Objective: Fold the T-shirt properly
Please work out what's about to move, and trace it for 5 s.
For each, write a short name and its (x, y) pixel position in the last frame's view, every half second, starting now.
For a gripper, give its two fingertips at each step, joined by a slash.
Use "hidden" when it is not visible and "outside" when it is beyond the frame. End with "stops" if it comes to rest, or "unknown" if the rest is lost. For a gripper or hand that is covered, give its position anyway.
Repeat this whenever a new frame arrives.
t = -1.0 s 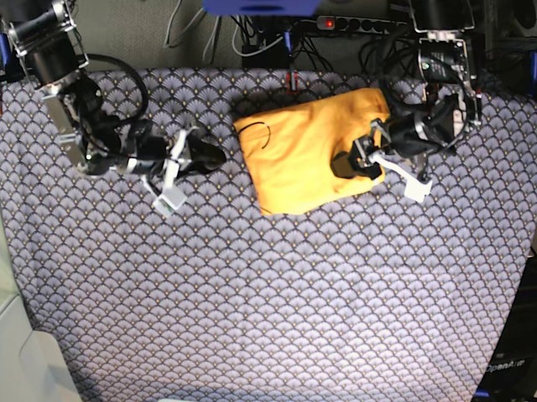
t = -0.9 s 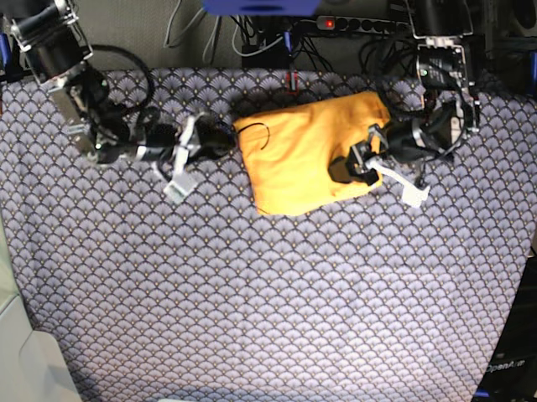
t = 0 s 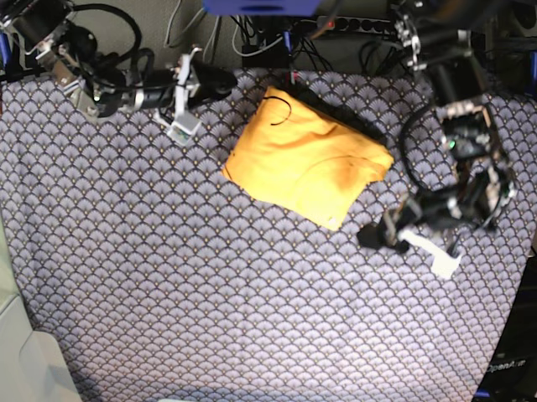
yellow T-shirt: (305, 159) (304, 161) (303, 162) (294, 174) (274, 186) (275, 186) (263, 184) (265, 183) (266, 182) (266, 174) (266, 173)
robot's left gripper: (379, 234)/(357, 246) (371, 142)/(359, 148) (331, 135)/(330, 135) (321, 179)/(321, 179) (296, 205)/(296, 205) (332, 170)/(332, 170) (292, 147)/(292, 147) (313, 144)/(313, 144) (392, 132)/(392, 132) (407, 124)/(407, 124) (402, 130)/(402, 130)
robot's right gripper: (235, 83)/(230, 91) (210, 174)/(204, 181) (210, 198)/(203, 203) (252, 132)/(247, 139) (232, 113)/(226, 121) (208, 154)/(202, 164) (227, 142)/(221, 153) (255, 142)/(250, 153) (266, 148)/(260, 156) (262, 139)/(257, 150) (281, 183)/(275, 193)

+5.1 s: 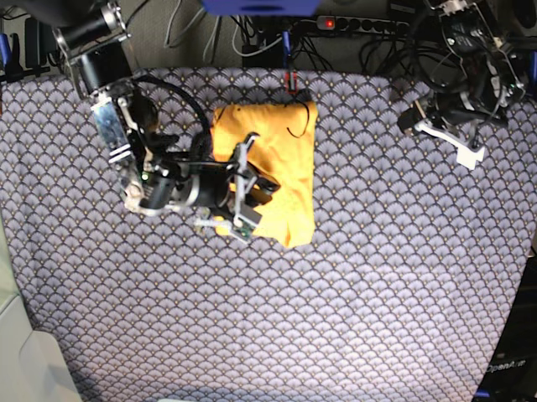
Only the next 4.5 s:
robot's left gripper: (402, 130)/(402, 130) (402, 124)/(402, 124) (450, 131)/(450, 131) (483, 100)/(482, 100) (499, 64)/(499, 64) (441, 37)/(441, 37) (391, 22)/(391, 22) (369, 7)/(369, 7) (357, 10)/(357, 10) (377, 28)/(377, 28)
robot's right gripper: (277, 184)/(271, 194) (277, 168)/(271, 176) (278, 160)/(273, 172) (223, 98)/(218, 110) (179, 51)/(177, 54) (152, 20)/(151, 21) outside outside outside outside

